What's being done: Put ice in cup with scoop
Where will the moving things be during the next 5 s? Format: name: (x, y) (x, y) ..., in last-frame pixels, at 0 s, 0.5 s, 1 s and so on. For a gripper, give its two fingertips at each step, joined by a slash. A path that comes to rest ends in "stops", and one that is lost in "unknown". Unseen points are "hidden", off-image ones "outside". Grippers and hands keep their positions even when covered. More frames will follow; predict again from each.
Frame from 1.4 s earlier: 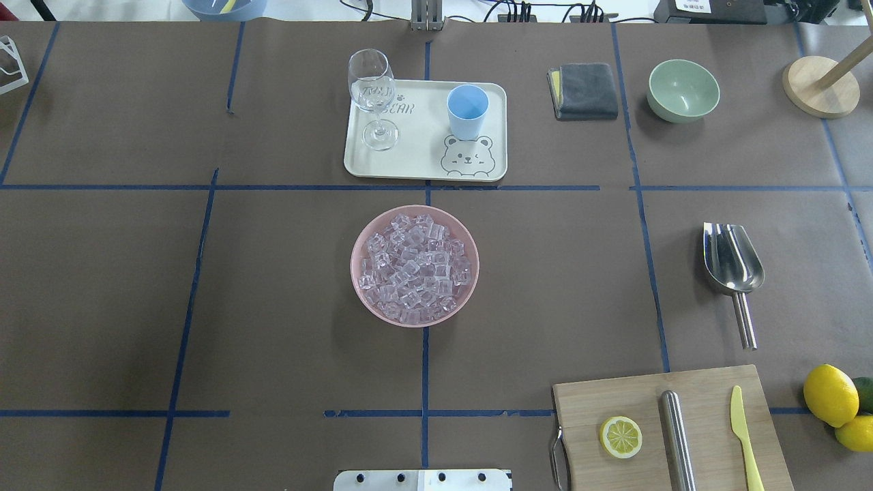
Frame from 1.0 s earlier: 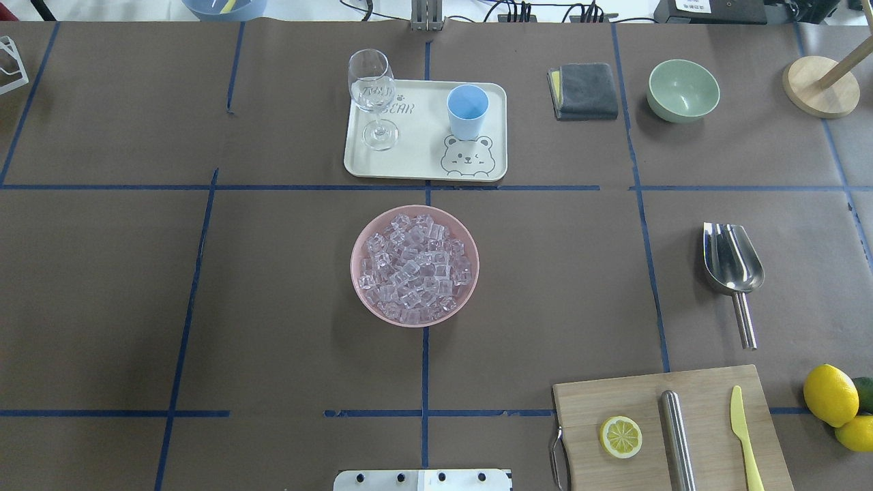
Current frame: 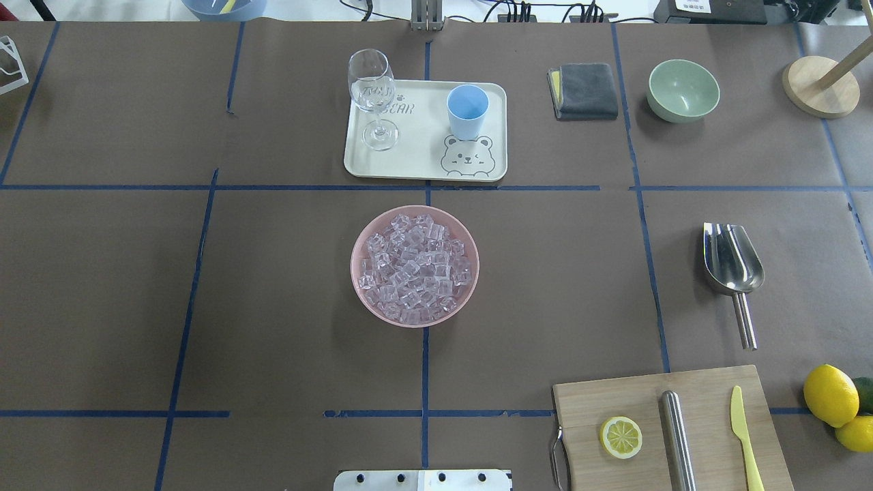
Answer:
metal scoop: (734, 273) (734, 273) (734, 273) (734, 273) (734, 273) (734, 273) (734, 273) (734, 273) (734, 273) (735, 272) (745, 208)
robot's left gripper: outside (99, 129)/(126, 163) (159, 130)/(173, 174) (219, 176)/(223, 222) (263, 196)/(263, 244) (267, 200)/(267, 247) stops
robot's right gripper: outside (852, 203)/outside (773, 220)/(822, 222) (714, 259)/(765, 261) (729, 300)/(780, 304) (718, 313)/(768, 317) (716, 318)/(749, 321) (720, 318)/(743, 320) (722, 319)/(744, 322) (729, 316)/(741, 317) (733, 259)/(745, 261)

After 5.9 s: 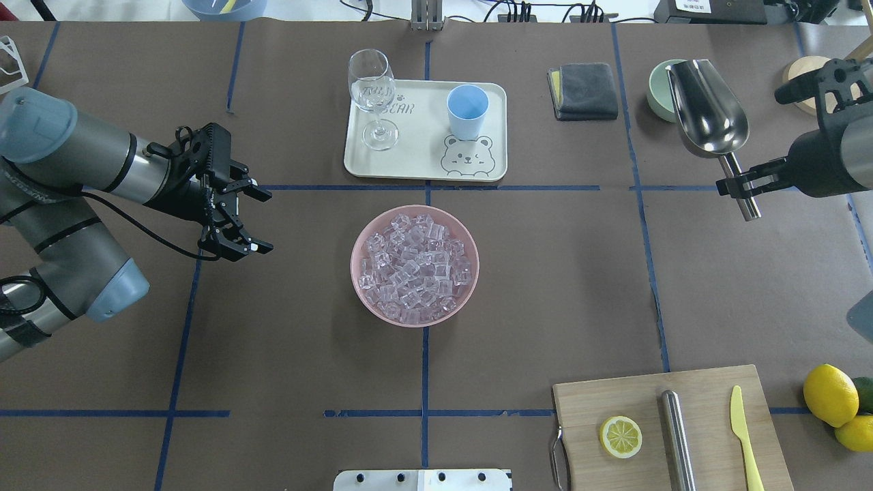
metal scoop: (713, 125) (699, 145) (680, 151) (659, 149) (638, 146) (619, 159) (597, 176) (572, 193) (549, 204) (529, 217) (509, 230)
robot's left gripper: (269, 202)/(269, 249) (269, 202)/(270, 249) (269, 203)/(270, 249) (281, 209)/(281, 256) (315, 240)/(312, 288) (336, 247)/(335, 296) (347, 257)/(347, 306) stops
robot's right gripper: (719, 189)/(730, 184) (728, 195)/(736, 186) (729, 211)/(736, 203) (712, 197)/(718, 187) (690, 187)/(695, 175) (669, 191)/(674, 179) (654, 208)/(658, 195) (630, 215)/(634, 201) (607, 214)/(610, 200) (587, 230)/(589, 215) (561, 228)/(560, 213)

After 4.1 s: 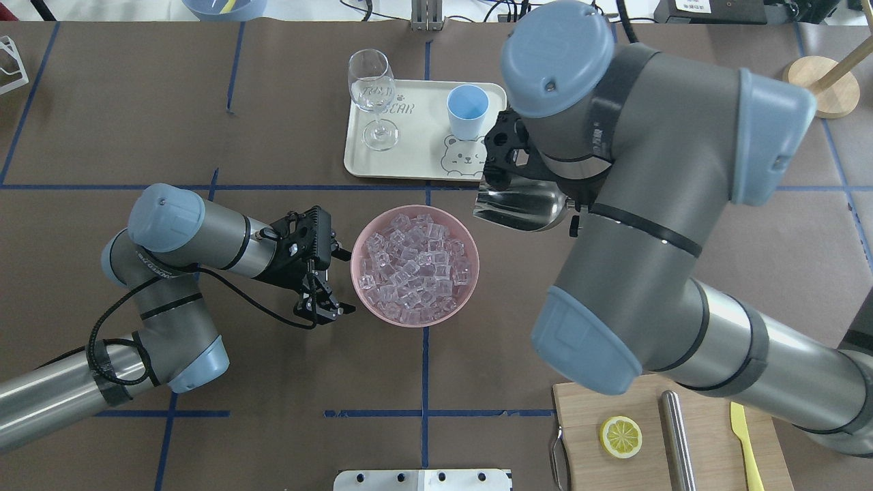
metal scoop: (543, 207) (523, 220) (503, 233) (487, 244) (487, 251) (476, 255) (468, 258) (466, 261) stops
robot's right gripper: (601, 216)/(604, 202) (579, 232)/(580, 217) (559, 228)/(558, 213) (551, 234)/(549, 220) (551, 241)/(549, 227) (544, 241)/(542, 228) (537, 245)/(535, 232) (529, 249)/(527, 236) stops

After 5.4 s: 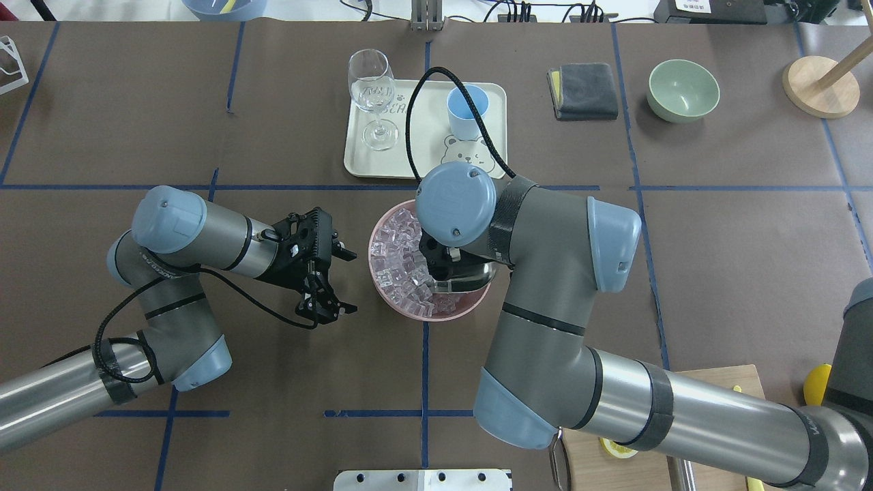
metal scoop: (467, 266) (467, 265) (468, 264) (467, 261) (466, 254) (466, 244) (465, 234) (475, 208) (498, 159) (527, 119) (538, 108)
robot's left gripper: (352, 261)/(353, 309) (352, 261)/(352, 309) (351, 261)/(351, 309) (351, 261)/(351, 309) (349, 261)/(350, 309) (348, 260)/(349, 307) (348, 258)/(348, 305) (344, 249)/(345, 296) (298, 199)/(304, 246) (182, 123)/(200, 168) (82, 79)/(114, 119)
robot's right gripper: (526, 256)/(523, 244) (516, 257)/(514, 245) (530, 256)/(527, 244) (524, 258)/(522, 246) (518, 259)/(515, 247) (521, 257)/(519, 246) (521, 249)/(519, 237) (529, 225)/(528, 213) (551, 187)/(550, 175) (579, 162)/(582, 151) (579, 157)/(585, 148)

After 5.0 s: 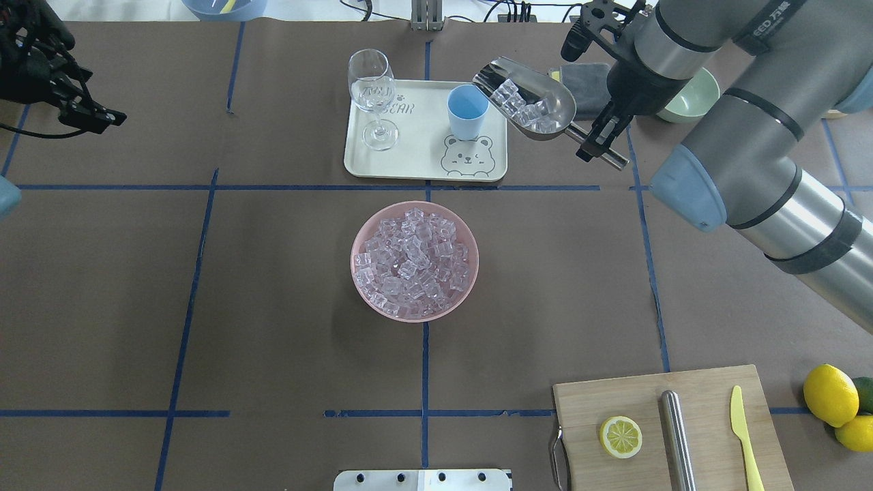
metal scoop: (539, 108) (533, 114) (532, 123) (525, 129) (516, 131) (509, 128) (511, 121) (517, 121) (522, 121) (526, 119) (589, 121)
robot's left gripper: (88, 80)/(120, 121) outside/(40, 101) outside/(15, 99) outside/(15, 99) outside/(16, 100) outside/(16, 101) outside/(16, 101) outside/(19, 97) stops
robot's right gripper: (580, 158)/(586, 149) (569, 161)/(577, 153) (560, 169)/(569, 163) (548, 173)/(556, 167) (540, 173)/(549, 167) (534, 164)/(544, 159) (542, 155)/(553, 149) (554, 157)/(564, 151) (564, 157)/(574, 150) (568, 153)/(578, 146) (606, 160)/(616, 153)

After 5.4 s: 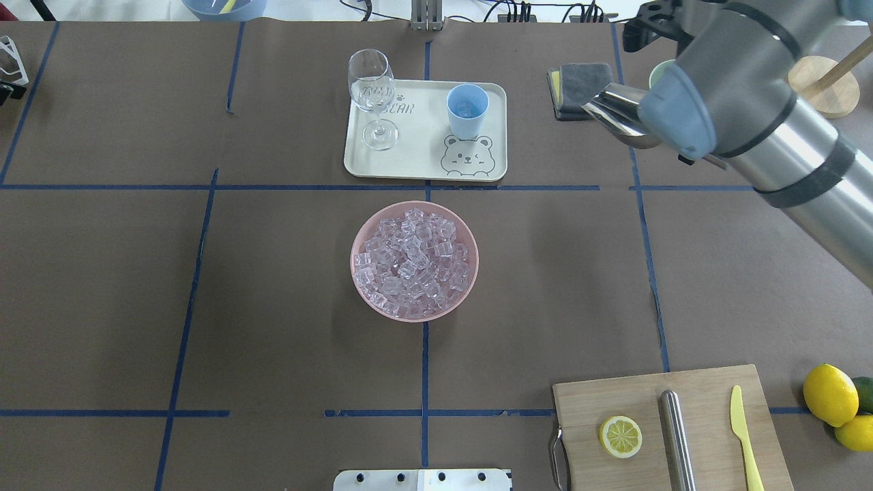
metal scoop: (642, 123) (710, 117) (772, 116) (774, 173) (757, 223) (737, 261) (731, 274) stops
robot's left gripper: outside/(21, 94) outside/(21, 94) outside/(14, 103) outside outside outside outside outside outside outside outside
robot's right gripper: (684, 163)/(694, 155) (763, 142)/(774, 135) (796, 174)/(808, 169) (791, 233)/(804, 231) (758, 278)/(770, 278) (733, 313)/(745, 313) (728, 326)/(740, 326) (722, 328)/(745, 328) (715, 306)/(768, 307) (778, 246)/(831, 249) outside

